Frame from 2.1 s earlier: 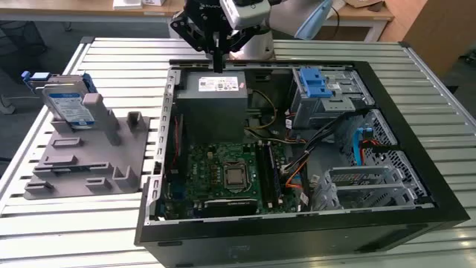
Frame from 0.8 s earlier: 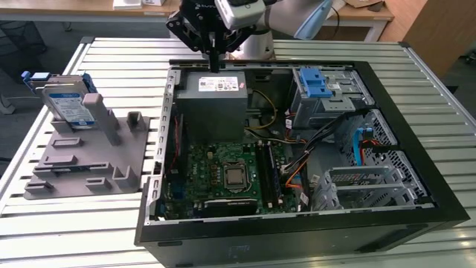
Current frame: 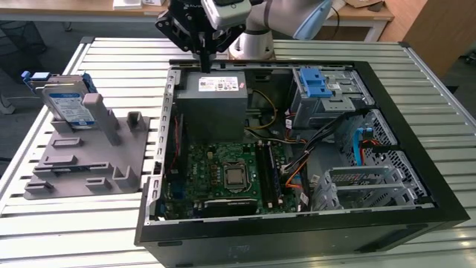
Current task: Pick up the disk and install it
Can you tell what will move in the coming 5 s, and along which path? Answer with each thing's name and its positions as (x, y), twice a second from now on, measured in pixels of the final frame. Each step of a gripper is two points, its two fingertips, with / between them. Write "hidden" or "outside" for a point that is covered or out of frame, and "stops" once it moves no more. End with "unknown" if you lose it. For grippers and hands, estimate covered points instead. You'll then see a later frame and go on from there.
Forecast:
gripper: (208, 71)/(207, 71) (204, 71)/(204, 71) (204, 71)/(203, 71) (204, 71)/(203, 71) (201, 71)/(201, 71) (198, 71)/(198, 71) (196, 71)/(196, 71) (196, 71)/(195, 71) stops

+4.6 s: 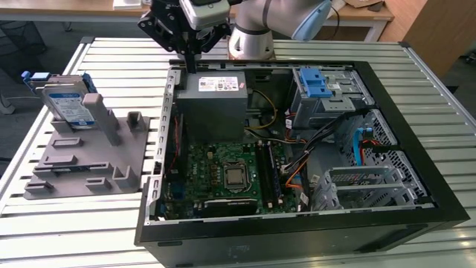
gripper: (194, 71)/(193, 71) (192, 71)/(191, 71) (191, 71)/(191, 71) (191, 72)/(190, 72) (190, 72)/(189, 72) (189, 72)/(189, 72) (188, 72)/(187, 72) (187, 72)/(186, 72) stops

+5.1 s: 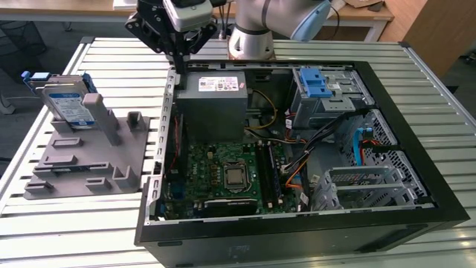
gripper: (183, 72)/(183, 72) (182, 73)/(182, 73) (182, 73)/(181, 73) (180, 73)/(180, 73) (179, 73)/(178, 73) (175, 73)/(175, 73) (174, 73)/(174, 73) (173, 73)/(173, 73) stops

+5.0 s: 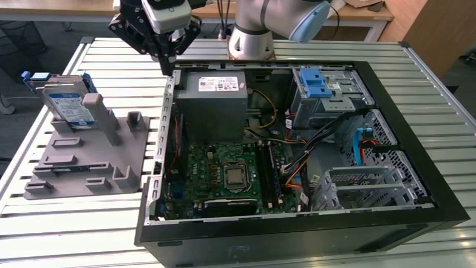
gripper: (170, 74)/(170, 74) (169, 74)/(169, 74) (168, 74)/(168, 74) (161, 74)/(160, 74) (161, 74)/(160, 74) (160, 74)/(160, 74) (159, 74)/(159, 74) stops

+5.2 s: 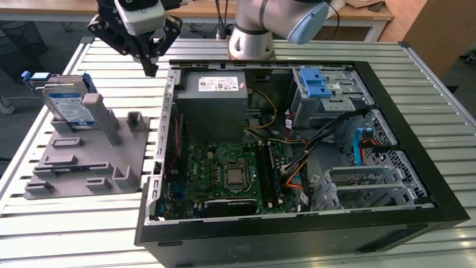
gripper: (154, 75)/(154, 75) (144, 74)/(144, 74) (135, 70)/(135, 70) (128, 67)/(127, 67) (120, 65)/(120, 65) (112, 63)/(112, 63) (103, 61)/(102, 61) (92, 61)/(92, 61) stops

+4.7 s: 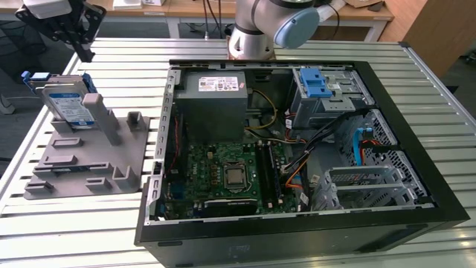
gripper: (89, 61)/(89, 61) (88, 61)/(88, 61) (87, 61)/(87, 61) (83, 61)/(83, 61) (79, 61)/(78, 61) (74, 61)/(74, 61) (66, 60)/(66, 60) (55, 59)/(55, 59) (49, 61)/(49, 61) stops

